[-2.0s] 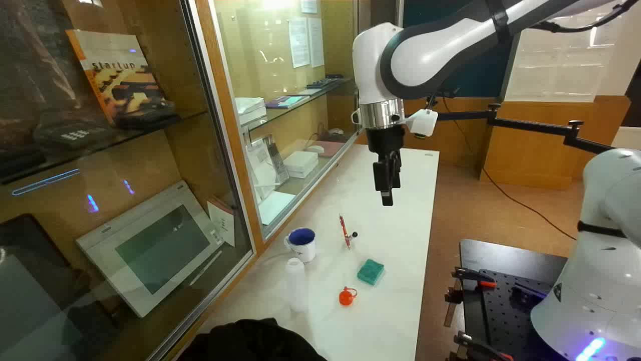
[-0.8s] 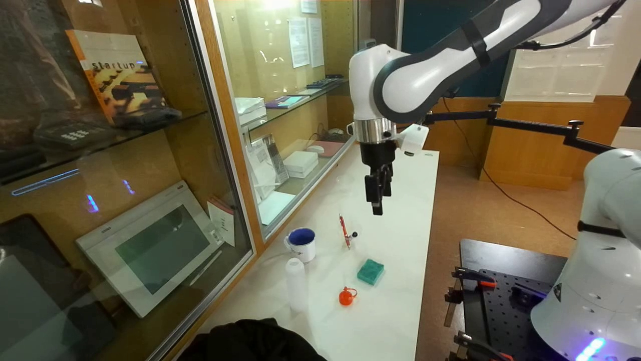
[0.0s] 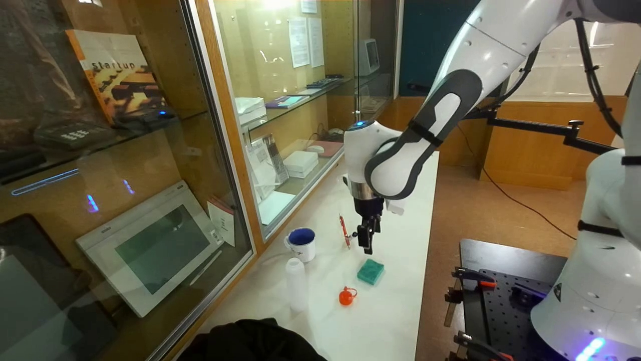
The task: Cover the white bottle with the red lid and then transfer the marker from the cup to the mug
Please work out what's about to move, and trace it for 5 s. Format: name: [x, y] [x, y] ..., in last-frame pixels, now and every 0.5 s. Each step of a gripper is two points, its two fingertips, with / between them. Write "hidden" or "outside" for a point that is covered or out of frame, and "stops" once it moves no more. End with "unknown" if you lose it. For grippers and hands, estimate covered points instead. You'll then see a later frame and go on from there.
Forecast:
red bottle lid: [347, 297] [347, 297] [347, 297] [347, 297] [346, 296] [346, 295] [347, 288] [344, 259] [324, 239] [311, 239] [309, 248]
gripper: [376, 232]/[368, 252] [373, 237]/[365, 257] [358, 260]/[350, 280] [352, 272]/[345, 293] [347, 283]/[343, 295] [342, 288]/[341, 290] [344, 284]/[343, 286] [340, 253]/[339, 255] [320, 232]/[318, 234] [307, 233]/[306, 235] [306, 241]/[304, 243]

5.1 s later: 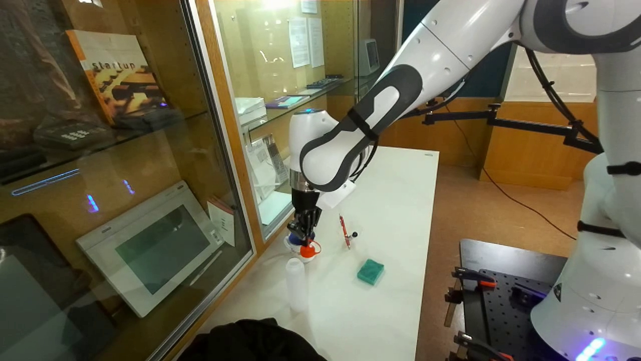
red bottle lid: [309, 249] [301, 254] [297, 257] stops
gripper: [306, 242]/[304, 244] [297, 246]/[296, 248] [295, 250]/[293, 252] [290, 251]/[288, 253] [288, 251]/[286, 253] [289, 254]/[287, 257] [290, 254]/[286, 259] [294, 246]/[279, 262] [295, 228]/[276, 246] [320, 214]/[297, 228] [351, 202]/[327, 207]

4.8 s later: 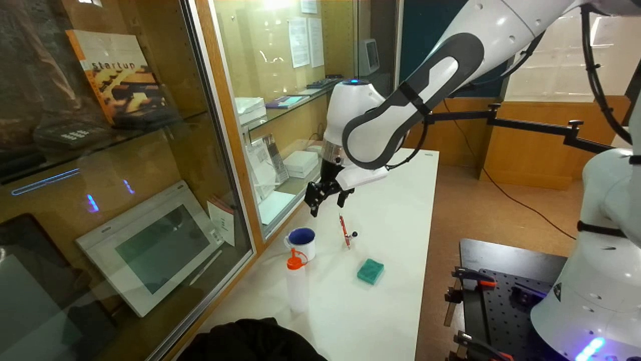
small metal spoon: [352, 236] [352, 236] [352, 236] [352, 236] [352, 236] [351, 236] [348, 236] [339, 222] [322, 207] [305, 214] [304, 227]
gripper: [338, 205]/[315, 214] [365, 204]/[339, 205] [373, 212]/[348, 211] [368, 218]/[344, 217] [364, 225]/[340, 225] [357, 233]/[342, 234] [352, 237]/[347, 237] [347, 224]/[342, 224] [324, 200]/[319, 199] [313, 212]/[308, 210] [313, 225]/[308, 223]

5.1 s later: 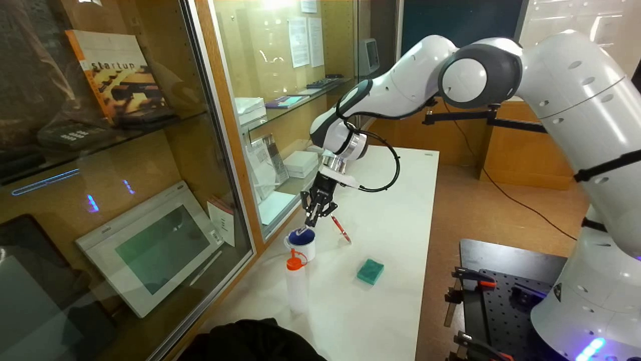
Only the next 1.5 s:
gripper: [312, 226]/[308, 225] [311, 235]/[307, 233] [316, 236]/[301, 232] [326, 218]/[301, 216]

